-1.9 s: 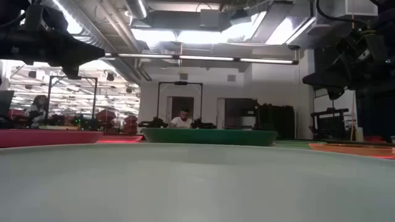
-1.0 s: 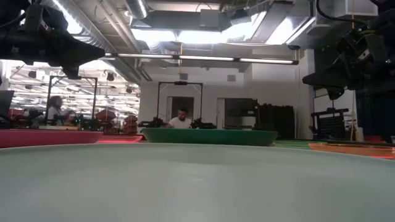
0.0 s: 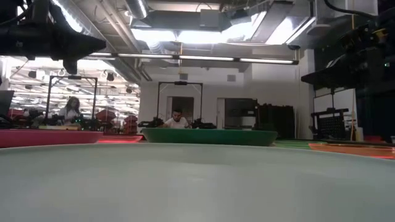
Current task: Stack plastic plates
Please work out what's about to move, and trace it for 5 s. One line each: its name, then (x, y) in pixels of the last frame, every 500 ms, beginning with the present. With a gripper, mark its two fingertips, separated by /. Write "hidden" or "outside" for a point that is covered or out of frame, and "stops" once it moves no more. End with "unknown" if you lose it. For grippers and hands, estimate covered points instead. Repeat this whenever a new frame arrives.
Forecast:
robot's left gripper: (105, 43)/(105, 43) (108, 42)/(108, 42) (111, 50)/(111, 50) (111, 54)/(112, 53) (117, 64)/(118, 57) (123, 68)/(124, 62) (127, 72)/(129, 67) (128, 74)/(128, 69) stops
robot's right gripper: (305, 76)/(305, 76) (300, 74)/(300, 74) (280, 84)/(280, 84) (264, 97)/(265, 99) (249, 108)/(255, 114) (251, 107)/(259, 114) (253, 120)/(264, 127) (239, 93)/(248, 106) (259, 76)/(262, 96) (263, 73)/(267, 93) (254, 107)/(268, 115)

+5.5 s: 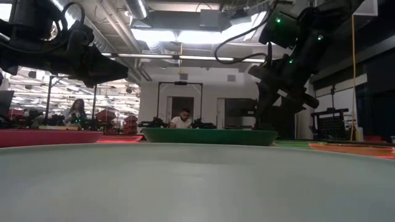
dark green plate: (210, 136) (210, 136) (214, 137) (213, 135) (214, 127) (215, 103) (230, 40) (259, 40) (210, 139) (206, 129) (201, 120)
robot's right gripper: (258, 116)/(274, 122) (255, 137)/(271, 142) (258, 142)/(266, 145) (257, 140)/(258, 140) (252, 124)/(252, 124) (247, 97)/(247, 97) (239, 83)/(239, 83) (221, 101)/(221, 101) (220, 106)/(222, 117) (281, 84)/(280, 106) outside

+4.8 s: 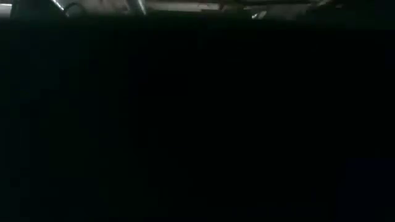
dark green plate: (204, 123) (197, 114) (197, 118) (197, 115) (204, 123) (212, 133) (211, 138) (201, 135) (191, 136) stops
white plate: hidden hidden hidden hidden hidden hidden (210, 166) (202, 152) (196, 155) stops
robot's left gripper: (128, 75)/(128, 70) (128, 73)/(129, 68) (128, 73)/(129, 67) (128, 73)/(129, 67) (128, 73)/(129, 67) (128, 72)/(129, 66) (128, 72)/(129, 66) (128, 71)/(129, 65) (128, 71)/(127, 65) (128, 85)/(127, 81) (87, 102)/(76, 97)
robot's right gripper: (364, 95)/(355, 119) outside (384, 149)/(381, 174) (336, 162)/(337, 165) (293, 157)/(293, 157) (260, 149)/(260, 149) (239, 142)/(239, 142) (236, 140)/(238, 141) (265, 101)/(269, 110) (267, 106)/(269, 110) (251, 104)/(253, 106)

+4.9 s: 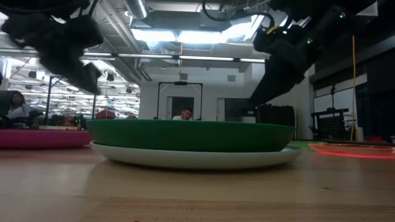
beige plate: hidden hidden hidden hidden hidden hidden hidden (380, 42) (289, 68) (199, 93) hidden
robot's left gripper: (98, 95)/(89, 89) (57, 120)/(43, 115) (70, 120)/(57, 117) (88, 100)/(76, 93) (83, 106)/(69, 100) (87, 105)/(76, 100) (92, 104)/(82, 99) (92, 95)/(81, 89) (73, 76)/(54, 65) (35, 97)/(17, 90) (39, 95)/(21, 87)
robot's right gripper: (251, 100)/(254, 103) (248, 111)/(251, 112) (274, 93)/(271, 100) (372, 99)/(360, 106) outside outside outside outside (273, 77)/(273, 77) (225, 110)/(225, 110) (221, 115)/(225, 121)

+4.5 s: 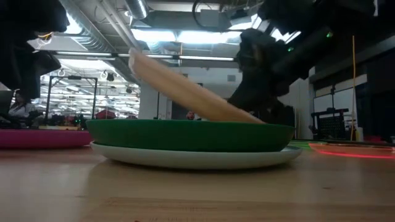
magenta plate: (44, 138) (44, 138) (44, 138) (54, 130) (78, 109) (101, 88) (160, 84) (182, 111) (188, 125) stops
robot's left gripper: (35, 97)/(17, 90) (39, 95)/(21, 87) (45, 105)/(31, 101) (38, 137)/(27, 142) (33, 143)/(31, 144) (85, 79)/(85, 79) (134, 78)/(133, 78) (145, 97)/(138, 99) (131, 52)/(117, 50) (124, 69)/(115, 66) (121, 82)/(114, 81)
robot's right gripper: (225, 110)/(225, 110) (221, 115)/(225, 121) (235, 88)/(238, 96) (247, 88)/(253, 94) (245, 98)/(252, 102) (245, 100)/(252, 103) (246, 100)/(252, 104) (246, 101)/(252, 104) (246, 101)/(252, 104) (248, 92)/(254, 97) (302, 114)/(303, 116)

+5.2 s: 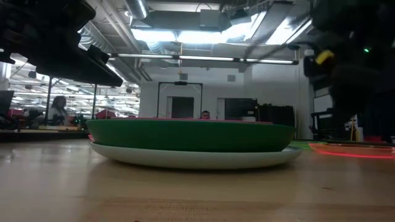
translucent orange plate: (356, 150) (357, 150) (357, 150) (314, 134) (261, 112) (207, 91) hidden hidden hidden hidden hidden
robot's left gripper: (121, 83)/(114, 81) (122, 83)/(114, 81) (124, 78)/(117, 75) (125, 78)/(118, 75) (124, 78)/(117, 75) (125, 77)/(118, 74) (122, 78)/(114, 75) (122, 79)/(113, 75) (122, 79)/(115, 75) (126, 79)/(120, 76) (127, 79)/(121, 76)
robot's right gripper: (335, 130)/(335, 129) (340, 144)/(341, 140) (340, 153)/(340, 149) (322, 142)/(322, 142) (256, 82)/(256, 82) (214, 33)/(214, 33) (202, 84)/(202, 86) (227, 55)/(223, 68) (261, 113)/(264, 110) (275, 128)/(282, 123) (279, 139)/(287, 135)

